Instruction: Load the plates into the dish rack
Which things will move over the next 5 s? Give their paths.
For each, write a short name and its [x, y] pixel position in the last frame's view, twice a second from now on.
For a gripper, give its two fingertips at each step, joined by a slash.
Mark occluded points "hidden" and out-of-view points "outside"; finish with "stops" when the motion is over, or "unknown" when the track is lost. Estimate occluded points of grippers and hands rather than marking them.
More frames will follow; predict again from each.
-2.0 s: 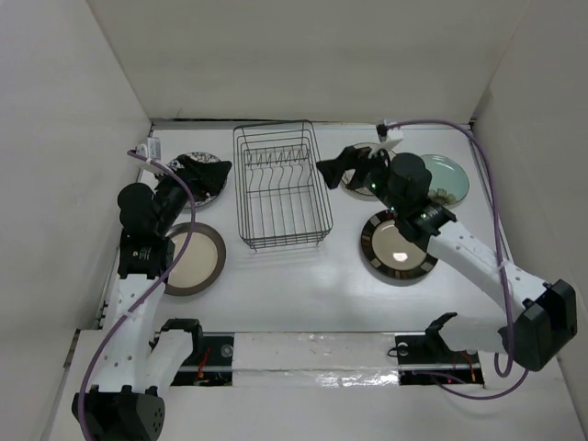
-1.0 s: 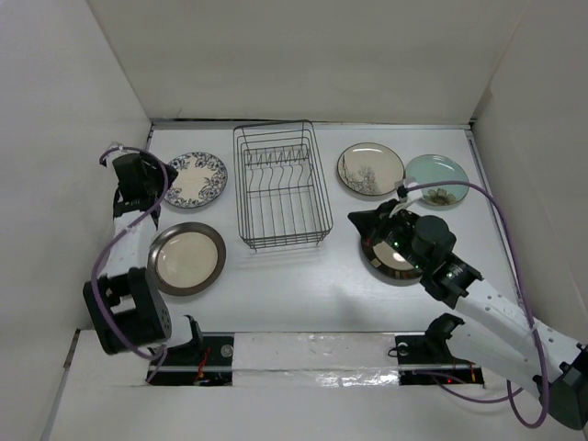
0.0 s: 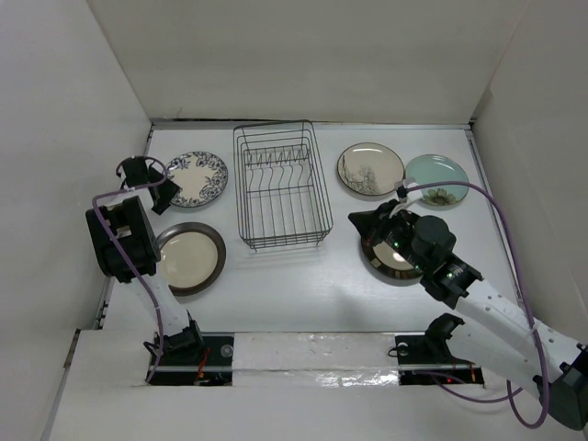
blue floral plate: [196, 179] [198, 176] [198, 175] [188, 166] [190, 141] [232, 140] [246, 152] [262, 161] [284, 155] [306, 149] [311, 148]
robot's left gripper: [168, 202]/[176, 192] [172, 195]/[174, 193] [173, 188]/[174, 188] [162, 182]/[162, 182] [152, 151]/[152, 151] [192, 148]/[192, 148] [215, 155]/[216, 155] [216, 169]/[222, 160] [195, 157]/[210, 152] [241, 188]/[241, 188] [237, 189]/[240, 190]
robot's right gripper: [350, 213]/[350, 213] [350, 213]/[350, 213] [348, 214]/[349, 214] [338, 210]/[346, 207] [306, 197]/[322, 191] [271, 144]/[293, 139] [272, 146]/[284, 143] [279, 152]/[281, 152] [328, 134]/[331, 135] [338, 131]/[343, 131] [325, 136]/[329, 136]

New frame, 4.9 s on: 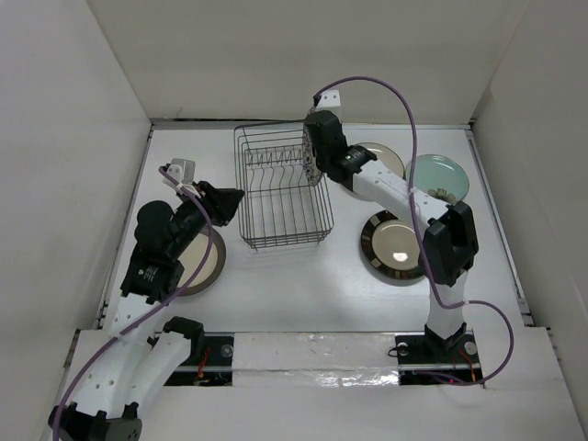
gray-rimmed cream plate: [187, 259] [187, 259] [187, 259] [187, 259] [187, 259] [187, 259] [187, 259] [183, 261] [202, 273] [214, 274] [260, 186]
robot's left gripper: [237, 188]/[240, 189] [235, 189]/[239, 189] [230, 188]/[238, 189] [217, 185]/[217, 185] [208, 182]/[209, 182] [206, 184]/[208, 184] [214, 188]/[215, 188] [217, 189]/[218, 189] [216, 188]/[217, 189] [199, 180]/[206, 182] [174, 186]/[186, 190]
robot's right gripper: [327, 136]/[331, 136] [316, 145]/[320, 144] [300, 147]/[321, 145] [277, 171]/[277, 171] [228, 269]/[242, 268] [217, 278]/[231, 284] [216, 264]/[225, 270] [210, 266]/[211, 267] [231, 279]/[232, 279] [244, 275]/[246, 275] [279, 182]/[281, 181]

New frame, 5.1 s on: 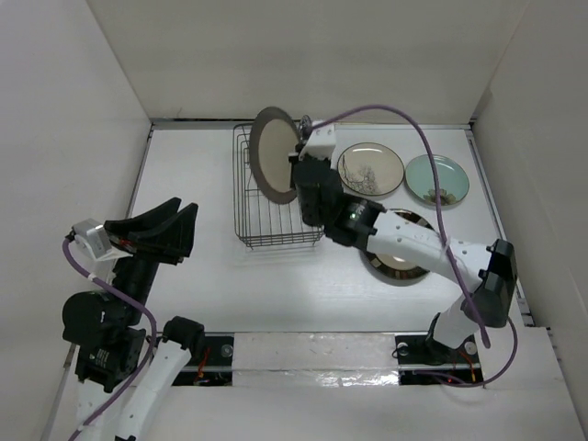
gray-rimmed cream plate: [277, 155] [291, 136] [294, 138] [295, 140] [295, 144] [295, 146] [294, 149] [294, 151] [295, 153] stops
robot's left gripper: [181, 194]/[193, 198] [191, 203]/[203, 206] [189, 203]/[201, 204] [191, 202]/[203, 203] [191, 201]/[204, 203] [193, 201]/[205, 202] [196, 201]/[208, 203] [197, 202]/[209, 203] stops
robot's right gripper: [303, 153]/[305, 153] [305, 118]/[307, 118] [305, 127]/[306, 127] [305, 127]/[307, 126] [304, 134]/[305, 133] [306, 137]/[308, 137] [309, 136]/[310, 136] [300, 141]/[302, 141] [303, 152]/[305, 152] [291, 157]/[315, 154] [363, 143]/[363, 143]

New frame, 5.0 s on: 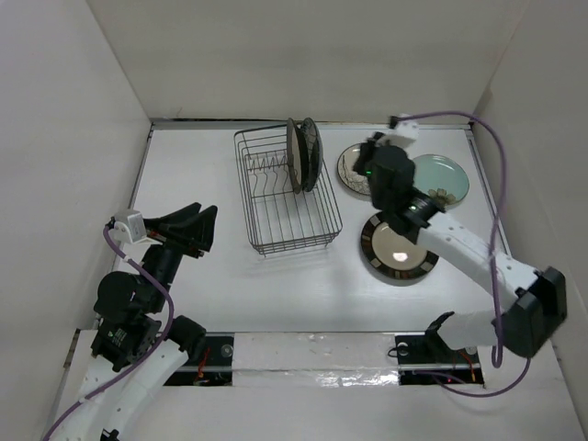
teal flower plate: [436, 180] [436, 180] [436, 180] [436, 178] [438, 168] [416, 131] [316, 95] [283, 123] [282, 133] [285, 137] [286, 143]
robot's right gripper: [363, 143]/[363, 143] [454, 201]/[462, 214] [447, 200]/[451, 213] [445, 191]/[447, 200] [448, 200]/[448, 201] [445, 143]/[445, 143] [344, 104]/[345, 104] [290, 121]/[290, 121] [297, 129]/[297, 129] stops

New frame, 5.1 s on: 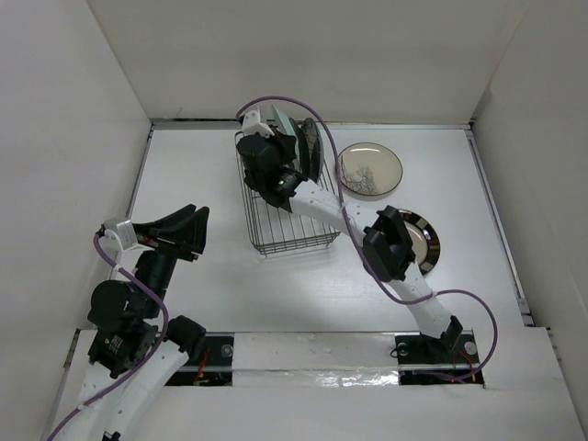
teal flower plate: [287, 144] [286, 155] [294, 160] stops
cream plate with tree pattern: [368, 169] [368, 169] [368, 169] [368, 169] [368, 169] [368, 169] [378, 163] [394, 152] [344, 83] [289, 124] [290, 141]
robot's left gripper: [196, 202]/[205, 203] [196, 202]/[206, 204] [197, 202]/[207, 203] [200, 201]/[209, 202] [211, 198]/[211, 198] stops
robot's right gripper: [295, 135]/[296, 135] [298, 153]/[298, 153] [291, 157]/[309, 157] [344, 140]/[344, 140] [401, 164]/[417, 172] [388, 179]/[400, 190] [389, 178]/[389, 179] [415, 164]/[415, 164] [379, 97]/[379, 97] [315, 121]/[315, 121] [305, 136]/[306, 136]

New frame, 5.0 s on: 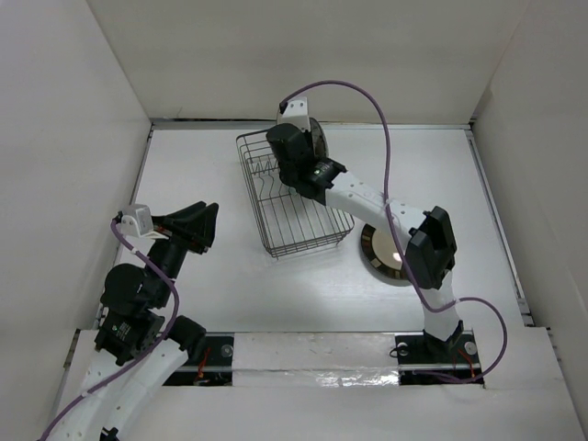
cream plate with tree pattern: [290, 141] [287, 153] [287, 160] stops
plate with dark striped rim: [400, 244] [400, 244] [400, 244] [400, 244] [400, 244] [400, 244] [398, 243] [392, 234] [388, 224] [394, 220] [401, 218]
robot's right gripper: [305, 136]/[306, 136] [300, 147]/[300, 147] [292, 158]/[300, 158] [286, 141]/[309, 142] [411, 203]/[415, 206] [428, 244]/[441, 265] [419, 249]/[430, 269] [416, 247]/[420, 255] [414, 235]/[416, 239] [423, 227]/[423, 228] [434, 223]/[434, 224]

